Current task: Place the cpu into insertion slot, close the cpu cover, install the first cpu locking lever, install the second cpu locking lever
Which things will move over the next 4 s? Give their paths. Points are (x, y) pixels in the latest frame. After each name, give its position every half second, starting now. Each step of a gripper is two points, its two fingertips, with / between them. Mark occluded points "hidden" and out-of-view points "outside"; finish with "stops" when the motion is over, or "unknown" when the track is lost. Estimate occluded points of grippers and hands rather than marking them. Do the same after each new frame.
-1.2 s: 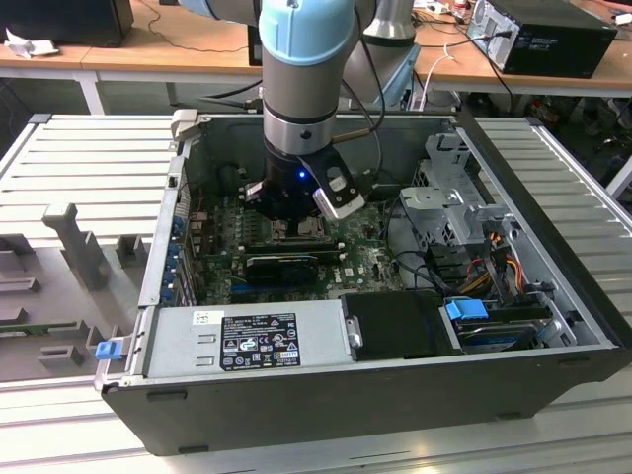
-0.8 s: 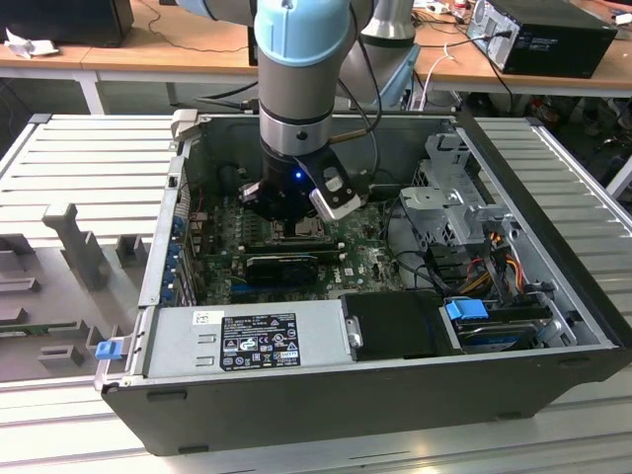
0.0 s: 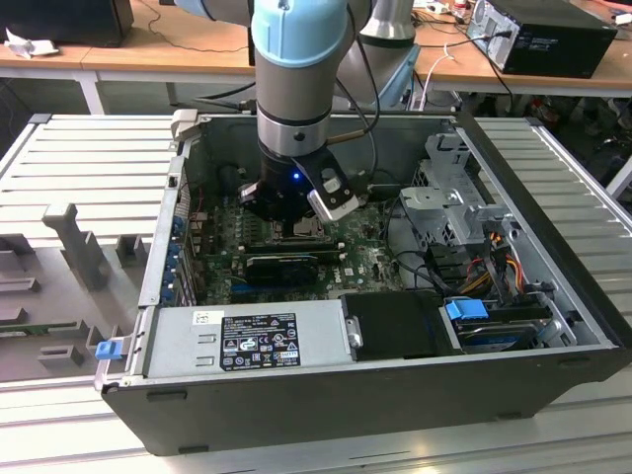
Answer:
gripper: (288, 236)/(287, 236) (283, 238)/(283, 238) (278, 241)/(277, 241) (275, 246)/(275, 246) (273, 248)/(273, 248) (271, 247)/(271, 247) (270, 246)/(270, 246) (270, 242)/(269, 243) (269, 237)/(269, 237)

